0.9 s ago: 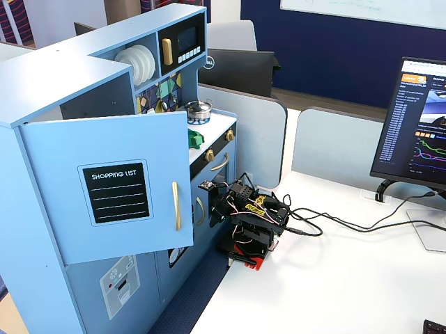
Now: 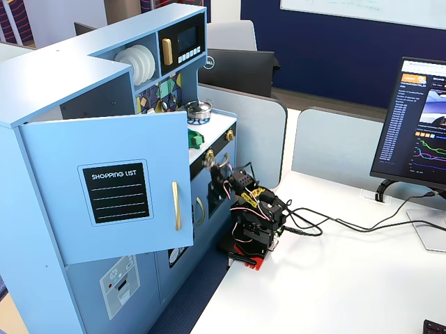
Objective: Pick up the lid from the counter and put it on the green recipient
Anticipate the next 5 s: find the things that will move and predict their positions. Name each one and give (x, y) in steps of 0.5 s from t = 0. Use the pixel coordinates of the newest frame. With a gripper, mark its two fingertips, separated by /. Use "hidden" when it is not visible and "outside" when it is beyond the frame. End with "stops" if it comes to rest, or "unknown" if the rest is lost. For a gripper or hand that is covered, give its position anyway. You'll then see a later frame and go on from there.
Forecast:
green lid: (184, 136) (184, 136) (184, 136) (184, 136) (184, 136) (183, 134) (179, 125) (175, 117) (162, 114) hidden hidden
black robot gripper: (210, 206)/(213, 209) (203, 187)/(204, 189) (195, 167)/(196, 170) (189, 150)/(189, 153) (189, 144)/(187, 148) (188, 137)/(185, 142) (186, 129)/(184, 133) (184, 121)/(182, 125) (174, 119)/(174, 122) (167, 125)/(166, 128) (163, 130)/(162, 133)

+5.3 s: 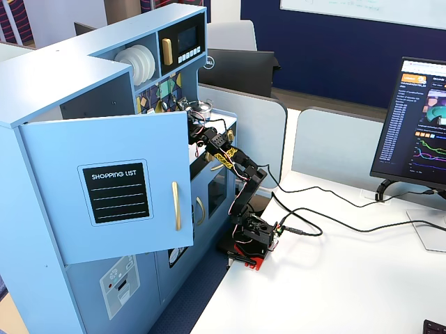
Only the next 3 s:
black robot gripper: (160, 131)/(160, 135) (163, 126)/(160, 137) (170, 123)/(166, 135) (183, 134)/(177, 147) (197, 175)/(196, 187) (204, 213)/(210, 221) (210, 225)/(212, 228)

